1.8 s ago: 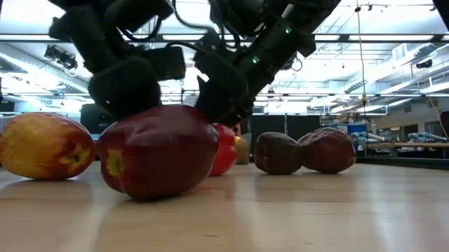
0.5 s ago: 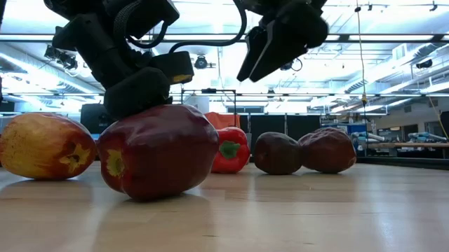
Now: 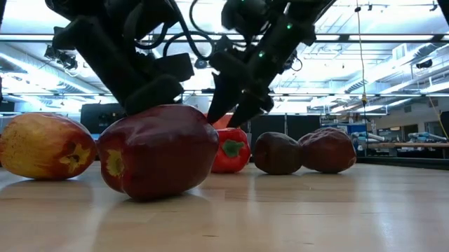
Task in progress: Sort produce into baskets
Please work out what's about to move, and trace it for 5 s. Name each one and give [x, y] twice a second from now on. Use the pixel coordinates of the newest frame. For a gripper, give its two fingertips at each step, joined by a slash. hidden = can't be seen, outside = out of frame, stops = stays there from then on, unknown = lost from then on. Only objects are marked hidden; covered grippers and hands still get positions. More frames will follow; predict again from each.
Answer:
red bell pepper: [227, 150] [227, 150] [244, 142] [287, 97] [358, 11] hidden hidden hidden hidden hidden hidden
dark brownish round fruit: [278, 153] [278, 153] [300, 153] [315, 153] stops
robot's left gripper: [182, 152]/[189, 157] [191, 147]/[200, 150] [202, 141]/[212, 143] [185, 152]/[194, 156] [198, 143]/[211, 143] [205, 138]/[220, 134] [208, 136]/[223, 131] [199, 92]/[209, 79] [220, 57]/[230, 42] [210, 53]/[219, 36] [157, 95]/[169, 87]
robot's right gripper: [208, 122]/[228, 130] [206, 132]/[231, 141] [214, 147]/[235, 157] [247, 91]/[259, 106] outside/[380, 12] outside outside outside [322, 16]/[340, 26] [283, 42]/[294, 47] [276, 84]/[284, 87]

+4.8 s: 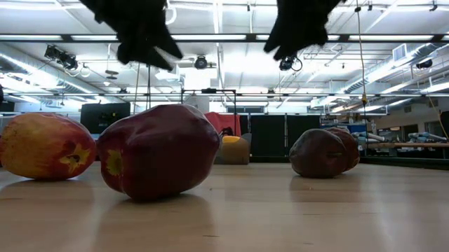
yellow-red apple: [47, 146] [47, 146] [47, 146] [47, 146] [47, 146] [47, 146] [47, 146] [47, 146] [47, 146] [49, 146] [58, 132]
robot's left gripper: [173, 70]/[183, 58] [143, 120]/[166, 107] [129, 156]/[159, 153] [129, 142]/[147, 142] [47, 74]/[38, 53] outside outside [24, 61]/outside [94, 94]/[42, 95] [92, 139]/[24, 155] [82, 140]/[34, 155]
robot's right gripper: [266, 52]/[275, 60] [293, 104]/[304, 110] [275, 74]/[287, 88] [281, 67]/[291, 83] [282, 64]/[293, 81] [282, 60]/[294, 79] [286, 55]/[297, 77] [286, 55]/[297, 76] [291, 61]/[302, 81] [293, 63]/[305, 82] [296, 66]/[307, 83]

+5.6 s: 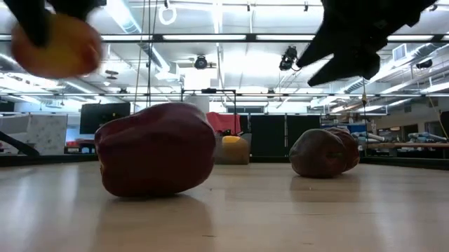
dark brownish round fruit: [318, 153] [318, 153] [318, 153] [318, 153] [318, 153] [318, 153] [318, 153] [308, 154] [302, 154] stops
wrinkled dark red fruit: [331, 150] [331, 150] [331, 150] [331, 150] [331, 150] [331, 150] [325, 149] [283, 69] [257, 6] [257, 0] [195, 5]
robot's left gripper: [78, 55]/[43, 49] outside outside outside outside [98, 44]/[85, 31] [121, 50]/[125, 39] [164, 10]/outside outside outside outside
robot's right gripper: [297, 68]/[309, 85] [306, 65]/[314, 86] [300, 37]/[300, 65] [311, 86]/[300, 98] [332, 120]/[332, 125] [339, 137]/[336, 138] [331, 146]/[332, 147] [271, 50]/[266, 73] outside/[258, 8] outside outside/[263, 20]

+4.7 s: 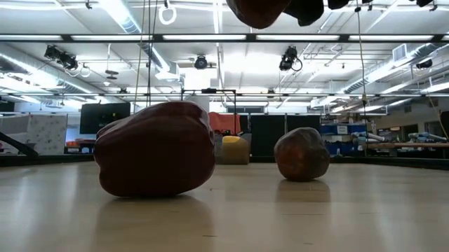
wrinkled dark red fruit: [257, 1] [153, 8] hidden hidden hidden hidden hidden hidden hidden hidden hidden
large dark red apple: [155, 150] [155, 150] [155, 150] [155, 150] [155, 150] [155, 150] [155, 150] [157, 150] [146, 120] [127, 75] hidden
robot's left gripper: outside outside outside outside outside [29, 41]/outside [168, 54]/[154, 22] [176, 105]/[164, 74] [179, 172]/[166, 175] [46, 64]/outside outside
robot's right gripper: outside [277, 24]/[273, 51] [286, 29]/[279, 56] [288, 17]/[278, 50] [286, 19]/[278, 51] [313, 109]/[291, 114] [309, 108]/[291, 114] [311, 104]/[293, 113] [311, 103]/[292, 112] [315, 100]/[295, 114] [307, 94]/[291, 109]

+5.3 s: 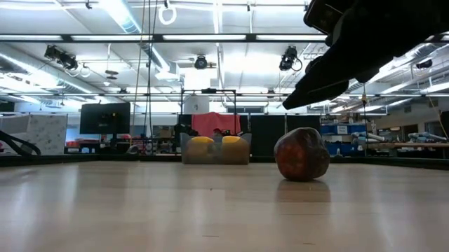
dark brownish round fruit: [302, 154] [302, 154] [302, 154] [298, 154] [294, 153] [289, 153] [237, 129] [1, 41] hidden hidden hidden
robot's left gripper: outside outside [126, 39]/[121, 18] [247, 74]/[274, 50] [284, 131]/[319, 115] [288, 163]/[320, 156] [244, 141]/[261, 138] [4, 64]/outside outside outside outside
robot's right gripper: [299, 90]/[286, 107] [297, 90]/[285, 106] [291, 94]/[282, 108] [299, 88]/[305, 96] [308, 78]/[316, 90] [307, 79]/[315, 92] [313, 84]/[320, 95] [312, 83]/[320, 95] [303, 82]/[313, 95] [297, 74]/[306, 90] [292, 48]/[298, 69]

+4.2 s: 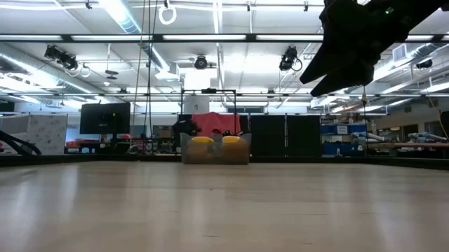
robot's left gripper: outside outside outside [186, 10]/[192, 4] [218, 45]/[222, 37] [167, 42]/[168, 33] [139, 49]/[135, 39] [138, 51]/[135, 43] [139, 61]/[137, 54] [140, 53]/[139, 47] [132, 60]/[131, 53]
robot's right gripper: [301, 83]/[312, 96] [296, 72]/[305, 89] [294, 5]/[291, 34] outside outside outside [359, 23]/[358, 24] [358, 42]/[357, 43] [350, 56]/[350, 56] [351, 55]/[351, 56] [349, 65]/[349, 65]

